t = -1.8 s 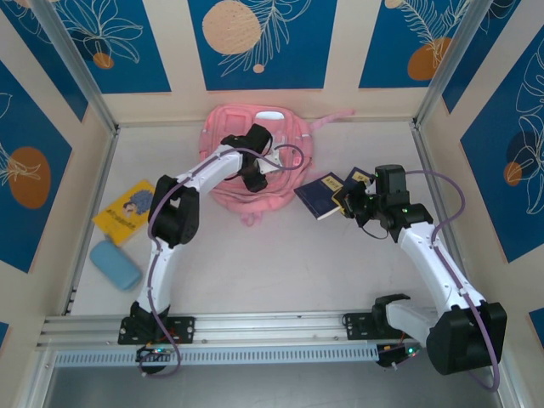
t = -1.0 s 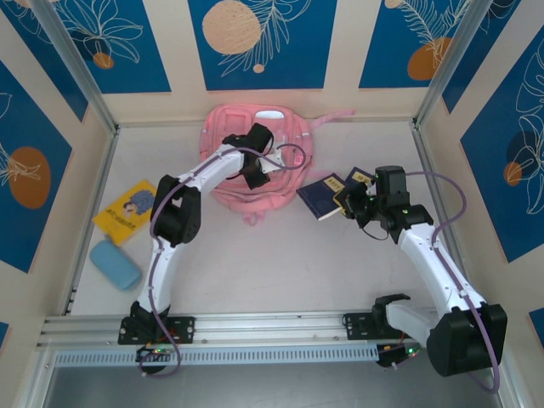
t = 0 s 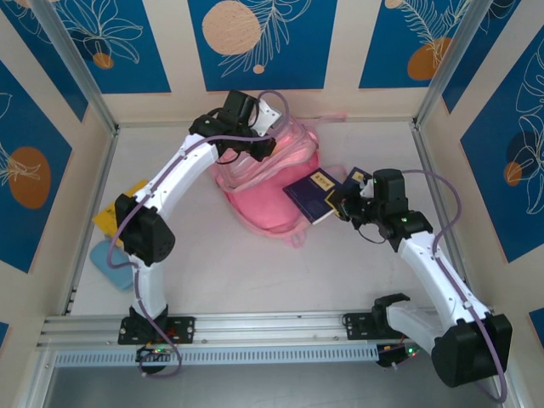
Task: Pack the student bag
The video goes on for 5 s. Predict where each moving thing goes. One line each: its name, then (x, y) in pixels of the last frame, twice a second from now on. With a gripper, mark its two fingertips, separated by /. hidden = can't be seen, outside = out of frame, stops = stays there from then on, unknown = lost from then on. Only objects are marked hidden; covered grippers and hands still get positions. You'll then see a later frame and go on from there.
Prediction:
pink backpack: (267, 175) (277, 180) (280, 181) (268, 185) (259, 186) stops
dark blue book: (315, 196) (290, 179) (275, 174) hidden hidden hidden hidden hidden hidden hidden hidden
yellow book: (130, 212) (130, 212) (130, 212) (130, 212) (130, 212) (130, 212) (133, 211) (139, 209) (168, 220) (182, 229) (183, 232)
robot's left gripper: (273, 147)/(273, 147) (288, 146)/(288, 146) (285, 144)/(285, 144) (274, 155)/(274, 155) (215, 166)/(240, 166) (140, 209)/(168, 194) (133, 223)/(157, 206) (148, 218)/(168, 201) (181, 226)/(201, 210) (186, 225)/(207, 212) (175, 230)/(186, 224)
robot's right gripper: (327, 199)/(328, 201) (300, 181)/(302, 183) (279, 167)/(286, 177) (298, 201)/(305, 210) (305, 193)/(323, 206) (270, 191)/(292, 203) (264, 190)/(287, 201) (265, 188)/(288, 200) (268, 192)/(291, 204) (264, 197)/(286, 208) (255, 200)/(277, 210)

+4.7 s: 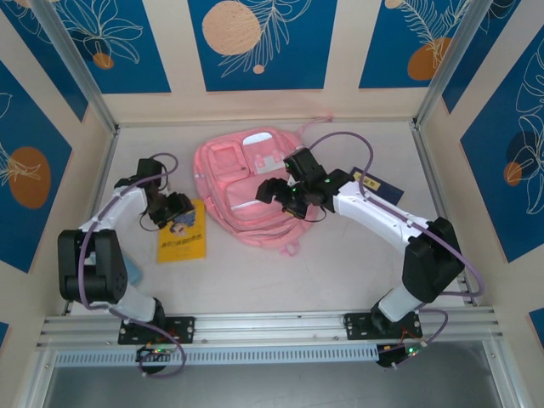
yellow book: (182, 230) (184, 234) (188, 253) (188, 253) (188, 253) (191, 252) (195, 247) (196, 242) (189, 211) (209, 180) (228, 174)
robot's left gripper: (175, 221)/(190, 212) (175, 235)/(187, 229) (174, 258)/(190, 250) (161, 255)/(179, 240) (163, 261)/(182, 245) (171, 261)/(185, 247) (179, 245)/(189, 232) (184, 242)/(189, 237) (175, 210)/(177, 207) (196, 178)/(197, 175) (219, 175)/(219, 172)
robot's right gripper: (261, 199)/(283, 209) (249, 201)/(271, 208) (212, 230)/(225, 230) (200, 243)/(212, 241) (206, 242)/(216, 240) (208, 242)/(215, 241) (214, 238)/(220, 237) (213, 238)/(221, 237) (206, 220)/(229, 219) (249, 196)/(269, 210) (248, 174)/(256, 198)

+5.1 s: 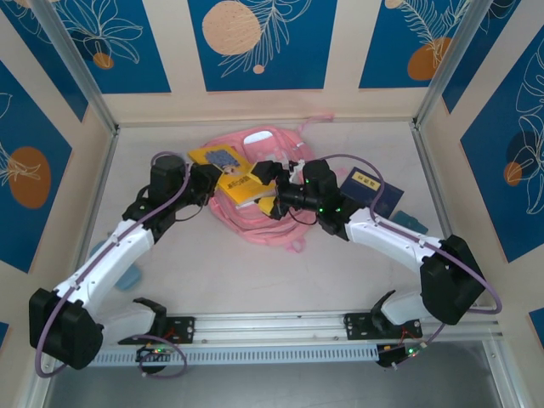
pink backpack: (258, 184) (258, 184) (258, 184) (258, 184) (258, 184) (258, 184) (258, 184) (262, 185) (269, 188) (269, 189) (264, 189)
yellow book: (231, 174) (235, 172) (230, 171) (272, 173) (312, 182) (343, 215) (347, 212) (343, 209) (319, 201) (282, 190) (259, 181)
robot's left gripper: (222, 175)/(222, 172) (225, 173)/(226, 170) (220, 176)/(221, 173) (216, 190)/(233, 174) (239, 193)/(262, 196) (268, 202)/(283, 214) (273, 202)/(279, 208) (274, 179)/(274, 179) (273, 151)/(273, 151) (272, 151)/(272, 151) (268, 150)/(268, 150)
robot's right gripper: (248, 174)/(256, 199) (252, 172)/(255, 195) (259, 175)/(259, 180) (289, 178)/(290, 182) (335, 184)/(338, 187) (358, 211)/(361, 213) (364, 209)/(367, 212) (361, 204)/(364, 207) (338, 205)/(341, 208) (305, 191)/(306, 194) (283, 181)/(284, 185)

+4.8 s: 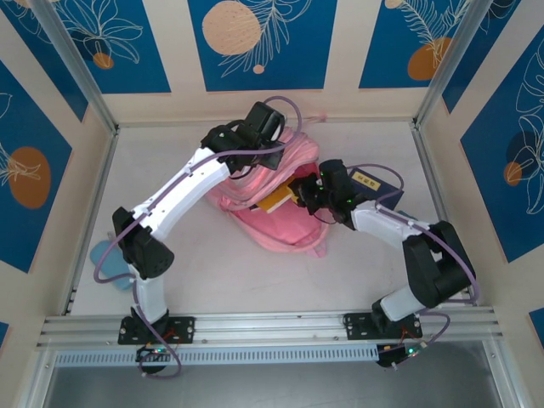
pink backpack: (269, 189) (257, 189) (245, 189) (218, 190) stops
yellow book: (265, 182) (250, 180) (235, 177) hidden hidden hidden hidden hidden hidden hidden hidden
dark blue book: (370, 194) (370, 194) (370, 194) (370, 194) (370, 194) (370, 194) (356, 200) (334, 217) (317, 231) (315, 231) (307, 231)
robot's left gripper: (270, 150)/(270, 150) (263, 147)/(263, 147) (245, 158)/(245, 158) (198, 182)/(225, 183) (198, 186)/(230, 185) (201, 187)/(233, 184) (211, 190)/(241, 186) (227, 194)/(254, 186) (245, 205)/(269, 197) (281, 223)/(295, 220) (284, 227)/(294, 226)
robot's right gripper: (289, 186)/(290, 190) (271, 177)/(278, 194) (296, 194)/(306, 209) (344, 176)/(362, 192) (365, 182)/(386, 196) (362, 194)/(382, 208) (348, 200)/(368, 213) (306, 226)/(326, 237) (312, 217)/(330, 227) (332, 224)/(346, 231) (319, 237)/(329, 241)

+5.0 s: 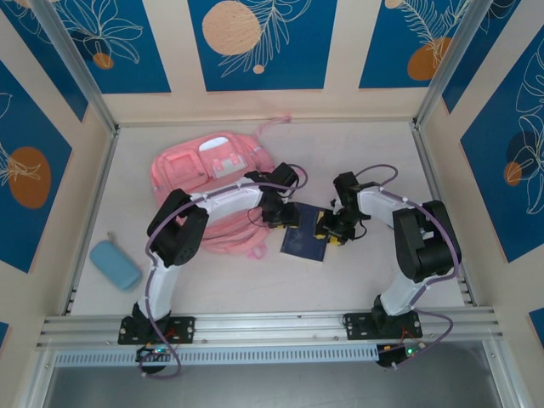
dark blue book: (307, 231) (303, 230) (300, 231) (303, 223) (306, 200) (291, 189) (279, 175) (266, 148) (263, 137) (263, 137) (275, 149)
robot's left gripper: (284, 227)/(294, 226) (282, 229)/(290, 229) (282, 230)/(288, 230) (280, 224)/(294, 224) (260, 191)/(281, 183) (278, 182)/(284, 177) (270, 167)/(271, 166) (250, 144)/(251, 143) (248, 133)/(249, 132) (249, 136)/(250, 134) (246, 154)/(251, 142)
robot's right gripper: (319, 237)/(329, 241) (318, 237)/(328, 241) (319, 236)/(322, 238) (322, 222)/(323, 222) (321, 200)/(321, 200) (312, 192)/(313, 192) (312, 183)/(321, 198) (281, 173)/(287, 197) (276, 153)/(276, 179) (275, 149)/(273, 164) (284, 158)/(284, 161)

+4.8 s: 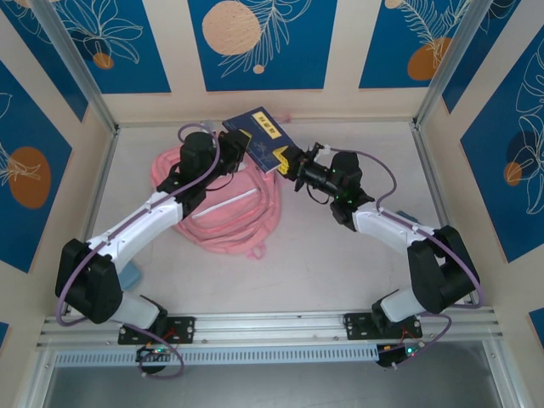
pink backpack: (218, 190) (218, 190) (218, 190) (218, 190) (218, 190) (218, 189) (225, 192) (238, 198) (228, 193) (219, 187) (218, 186)
dark blue book: (263, 139) (295, 164) (326, 190) (327, 195) (328, 197) (328, 198) (321, 201) (296, 204) (266, 199) (257, 197) (256, 197)
robot's left gripper: (249, 138)/(250, 137) (229, 176)/(247, 163) (212, 185)/(236, 192) (222, 204)/(238, 212) (226, 210)/(240, 220) (235, 211)/(236, 212) (239, 191)/(239, 191) (254, 168)/(254, 168) (260, 157)/(260, 157) (244, 184)/(256, 190) (246, 206)/(253, 210)
robot's right gripper: (275, 152)/(275, 155) (308, 171)/(309, 173) (333, 196)/(334, 198) (335, 201)/(336, 203) (336, 203)/(337, 205) (336, 203)/(337, 206) (334, 207)/(335, 210) (307, 211)/(308, 213) (270, 208)/(272, 210) (261, 202)/(263, 204) (261, 202)/(263, 204)

